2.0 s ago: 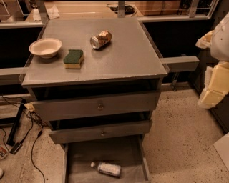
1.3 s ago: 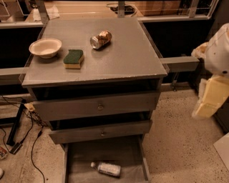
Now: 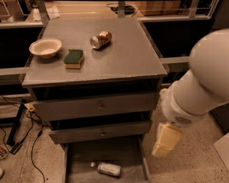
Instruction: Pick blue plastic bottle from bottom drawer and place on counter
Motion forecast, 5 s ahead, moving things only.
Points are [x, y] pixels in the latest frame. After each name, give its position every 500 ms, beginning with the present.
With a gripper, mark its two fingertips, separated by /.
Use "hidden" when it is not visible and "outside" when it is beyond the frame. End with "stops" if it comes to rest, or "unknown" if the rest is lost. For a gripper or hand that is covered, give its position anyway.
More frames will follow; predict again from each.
robot gripper: [155, 155]/[161, 93] [139, 157]/[147, 104] [124, 169]/[133, 121] [116, 177]/[124, 133] [114, 180]/[122, 138] [113, 182]/[122, 144] [118, 180]/[126, 147] [116, 180]/[125, 148] [113, 181]/[123, 152] [112, 182]/[123, 154] [111, 182]/[123, 155]

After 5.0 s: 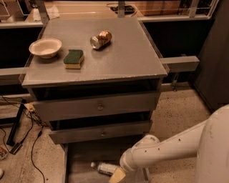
robot gripper: [111, 182]/[123, 155] [114, 181]/[126, 152] [118, 180]/[130, 151] [120, 180]/[133, 153] [120, 182]/[132, 155] [116, 182]/[128, 159] [112, 182]/[124, 160] [111, 182]/[123, 160] [109, 181]/[120, 160] [107, 180]/[118, 160] [106, 179]/[117, 161]

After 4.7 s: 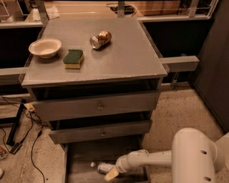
blue plastic bottle: [107, 168] [107, 168] [107, 169] [106, 169] [106, 169] [105, 171] [106, 173] [108, 173] [107, 172] [106, 170] [108, 167]
robot gripper: [106, 179]/[117, 160] [106, 180]/[117, 161] [107, 177]/[116, 162] [108, 175]/[114, 165] [108, 174]/[113, 165] [107, 175]/[112, 166] [108, 176]/[112, 167] [108, 176]/[113, 167] [108, 175]/[112, 166] [107, 173]/[112, 164] [110, 172]/[115, 161]

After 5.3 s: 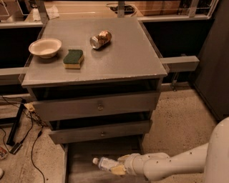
blue plastic bottle: [109, 166] [116, 158] [120, 153] [123, 149] [127, 146] [134, 145] [135, 140] [140, 134] [144, 127] [146, 123] [148, 118]
robot gripper: [111, 170]/[117, 159] [117, 163]/[125, 153] [121, 159]/[129, 149] [124, 156]/[132, 146] [128, 153]/[137, 143] [134, 152]/[144, 143] [135, 148]/[145, 138] [139, 142]/[150, 132] [144, 136]/[155, 125] [146, 132]/[157, 121] [147, 128]/[160, 117]

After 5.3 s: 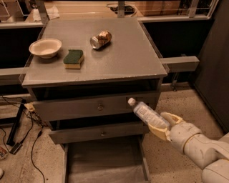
blue plastic bottle: [150, 115] [153, 113] [158, 108] [162, 102] [166, 97] [168, 90] [161, 68] [156, 59] [151, 50] [143, 48] [135, 47]
robot gripper: [148, 125]/[161, 114] [152, 123]/[165, 111] [156, 118]/[169, 107] [160, 113]/[174, 101] [164, 108]/[179, 97] [165, 102]/[181, 90] [159, 79]/[174, 66] [154, 69]/[169, 57] [149, 60]/[164, 48] [142, 57]/[155, 46] [135, 55]/[147, 44]

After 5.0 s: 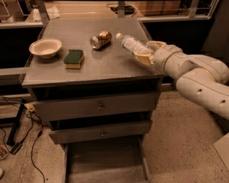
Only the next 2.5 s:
blue plastic bottle: [135, 47] [132, 50] [129, 52] stops
robot gripper: [135, 55]/[147, 44] [132, 56]/[143, 45] [129, 58]/[140, 47] stops

